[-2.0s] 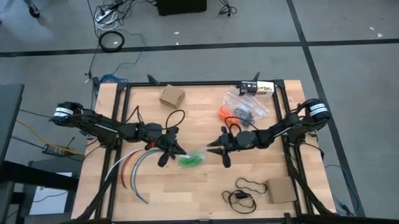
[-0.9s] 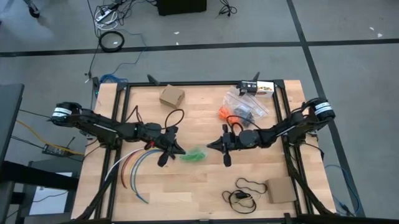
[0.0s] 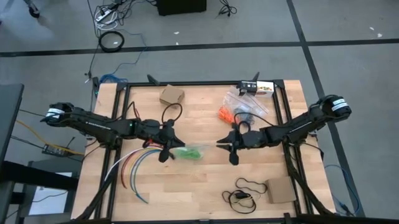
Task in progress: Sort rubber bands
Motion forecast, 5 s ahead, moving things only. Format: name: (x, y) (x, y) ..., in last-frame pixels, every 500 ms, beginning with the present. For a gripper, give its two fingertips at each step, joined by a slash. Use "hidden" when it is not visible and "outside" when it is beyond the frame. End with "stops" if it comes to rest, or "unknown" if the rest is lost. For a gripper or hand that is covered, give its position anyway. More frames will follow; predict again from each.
robot's left gripper: (185, 145)/(185, 146) (186, 143)/(185, 148) (191, 137)/(190, 146) (202, 141)/(199, 151) (202, 141)/(200, 147) (196, 145)/(196, 146) (194, 140)/(190, 150) (193, 142)/(192, 146) (189, 146)/(189, 147) (185, 137)/(183, 144) (181, 143)/(181, 143)
robot's right gripper: (217, 145)/(217, 142) (206, 151)/(207, 144) (206, 148)/(206, 145) stops

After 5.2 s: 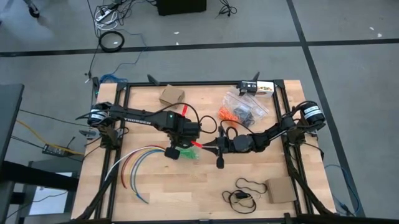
clear bag of green rubber bands: (188, 151) (187, 150) (187, 150) (186, 150) (186, 150) (186, 150) (186, 149) (206, 122) (221, 104) (225, 100) (229, 98)
robot's left gripper: (182, 143)/(182, 143) (179, 142)/(179, 142) (179, 142)/(179, 142) (180, 143)/(180, 143) (179, 144)/(179, 144) (179, 144)/(179, 144) (179, 142)/(179, 142) (200, 117)/(198, 124) (189, 98)/(188, 109) (150, 107)/(150, 118) (139, 120)/(140, 130)
robot's right gripper: (202, 147)/(202, 146) (202, 146)/(203, 140) (201, 147)/(202, 140) (194, 148)/(195, 143) (193, 146)/(194, 141) (194, 144)/(194, 142) (194, 142)/(194, 142) (210, 112)/(210, 112) (231, 95)/(231, 95) (242, 92)/(244, 91) (237, 105)/(239, 99)

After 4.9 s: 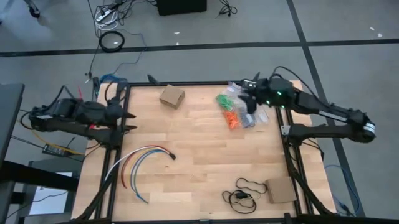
robot's left gripper: (137, 117)/(138, 127) (154, 129)/(154, 138) (158, 130)/(159, 137) stops
robot's right gripper: (238, 95)/(242, 90) (250, 132)/(248, 124) (260, 138)/(258, 132) (254, 137)/(254, 131) stops

